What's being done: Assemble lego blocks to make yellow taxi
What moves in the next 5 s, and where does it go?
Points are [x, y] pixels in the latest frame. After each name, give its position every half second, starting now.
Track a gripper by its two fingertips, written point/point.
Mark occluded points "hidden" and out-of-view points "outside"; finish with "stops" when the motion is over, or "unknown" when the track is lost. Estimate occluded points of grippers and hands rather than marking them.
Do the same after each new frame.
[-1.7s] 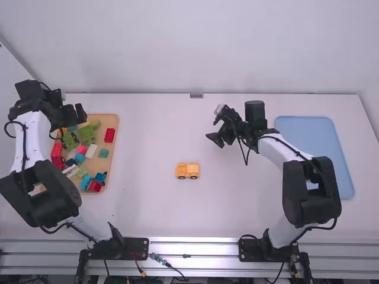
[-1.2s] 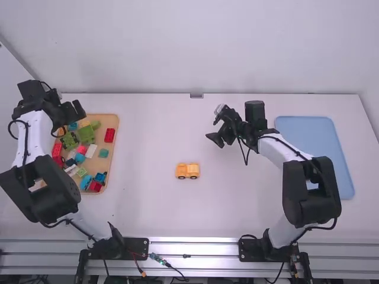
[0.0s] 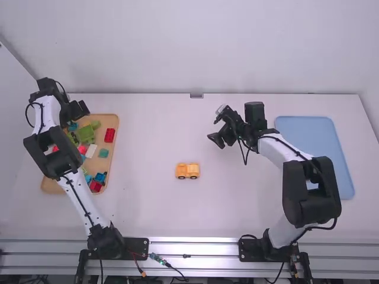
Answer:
large green lego block: [86, 134] [86, 134] [86, 134] [86, 134] [87, 134] [88, 137] [90, 140] stops
white lego block: [91, 151] [91, 151] [91, 151] [91, 151] [91, 151] [92, 153] [93, 156] stops
robot's left gripper: [68, 124]/[88, 113] [67, 129]/[87, 118] [75, 133]/[95, 124] [77, 139]/[97, 131] [74, 122]/[88, 116] [84, 125]/[89, 123] [83, 133]/[94, 129] [78, 129]/[95, 122] [80, 134]/[96, 127] [81, 134]/[91, 130] [81, 136]/[92, 131]

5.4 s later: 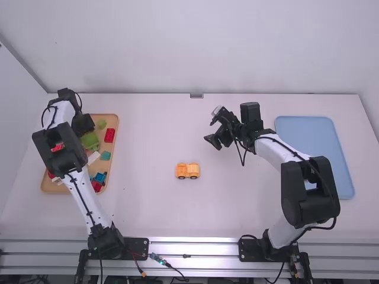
yellow lego block: hidden hidden [83, 121] [92, 109] [137, 106] [152, 107] [165, 108] hidden [174, 150] [177, 153] [181, 156]
robot's left gripper: [83, 135]/[91, 131] [84, 134]/[90, 132] [80, 125]/[86, 122] [95, 111]/[100, 108] [136, 107]/[142, 105] [155, 109]/[162, 109] [159, 108]/[165, 108] [159, 123]/[166, 123] [175, 154]/[179, 157] [179, 156]/[181, 161] [181, 158]/[183, 163]
robot's right gripper: [205, 137]/[218, 120] [205, 137]/[218, 120] [205, 137]/[218, 120] [203, 128]/[218, 112] [209, 122]/[224, 109] [211, 122]/[225, 109] [215, 121]/[229, 109] [214, 122]/[227, 109] [198, 136]/[204, 120] [192, 153]/[188, 136] [187, 157]/[182, 140]

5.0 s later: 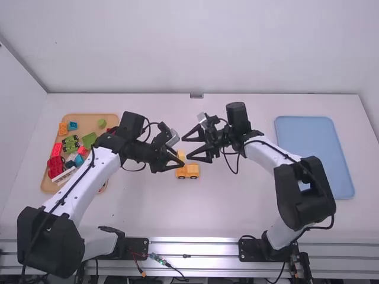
yellow lego block: [181, 156] [181, 154] [180, 153] [180, 152] [184, 149] [192, 143] [203, 146] [212, 154] [213, 151] [216, 149] [219, 153]
robot's left gripper: [181, 158]/[183, 163] [181, 156]/[183, 161] [180, 155]/[183, 160] [181, 154]/[183, 160] [179, 147]/[186, 165] [174, 148]/[183, 167] [163, 136]/[179, 152] [160, 134]/[177, 151] [165, 135]/[178, 155] stops
robot's right gripper: [187, 157]/[182, 140] [182, 155]/[179, 144] [180, 155]/[178, 146] [180, 154]/[179, 149] [180, 154]/[178, 149] [183, 142]/[184, 138] [203, 149]/[207, 148] [214, 151]/[220, 149] [207, 147]/[212, 144] [212, 144]/[217, 143] [215, 148]/[221, 147]

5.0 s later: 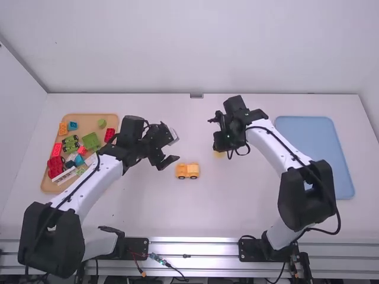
yellow lego block: [219, 153] [225, 168] [225, 170] [225, 169] [225, 170] [226, 171] [227, 172] hidden hidden hidden [200, 153]
robot's left gripper: [167, 135]/[178, 157] [167, 135]/[179, 156] [167, 135]/[178, 157] [167, 135]/[178, 157] [167, 136]/[178, 157] [166, 137]/[177, 158] [165, 137]/[177, 158] [165, 137]/[177, 158] [165, 136]/[177, 157] [167, 137]/[177, 159] [162, 137]/[168, 161]
robot's right gripper: [215, 148]/[221, 147] [221, 163]/[228, 162] [219, 164]/[225, 164] [221, 165]/[227, 165] [218, 167]/[232, 166] [216, 169]/[231, 168] [221, 173]/[235, 173] [223, 174]/[231, 173] [225, 175]/[231, 174] [212, 152]/[217, 148] [205, 156]/[207, 151]

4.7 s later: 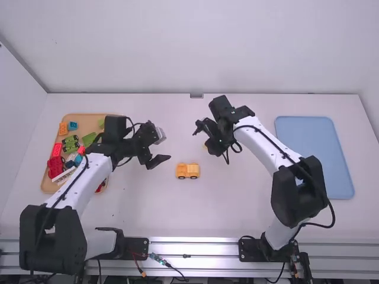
yellow lego block: [208, 146] [195, 157] [192, 157] [188, 157] [186, 157] [187, 157] [187, 158] [186, 158] stops
robot's left gripper: [161, 134]/[170, 156] [172, 140]/[175, 166] [176, 144]/[177, 169] [181, 141]/[180, 166] [187, 143]/[187, 165] [186, 146]/[187, 163] stops
robot's right gripper: [211, 151]/[215, 147] [199, 162]/[200, 155] [194, 163]/[193, 157] [192, 163]/[191, 156] [191, 160]/[190, 153] [192, 161]/[191, 154] [192, 161]/[191, 154] [191, 160]/[190, 154] stops

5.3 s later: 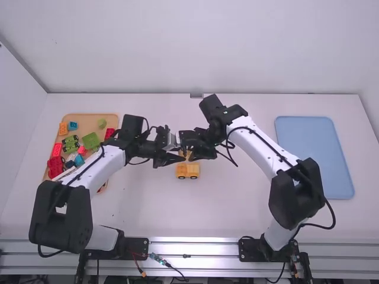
yellow lego block: [185, 155] [183, 154] [174, 151] [164, 159] [162, 179] [163, 186] [163, 186] [164, 188] stops
robot's left gripper: [185, 150]/[185, 158] [184, 150]/[185, 157] [172, 144]/[175, 149] [160, 155]/[165, 160] [154, 161]/[161, 166] [147, 160]/[166, 169] [150, 174]/[172, 177] [145, 185]/[168, 180] [146, 190]/[168, 184] [151, 189]/[174, 186] [151, 188]/[173, 186]
robot's right gripper: [190, 159]/[188, 152] [193, 168]/[189, 144] [205, 144]/[214, 123] [211, 138]/[226, 123] [206, 145]/[224, 134] [209, 140]/[228, 129] [213, 137]/[233, 127] stops

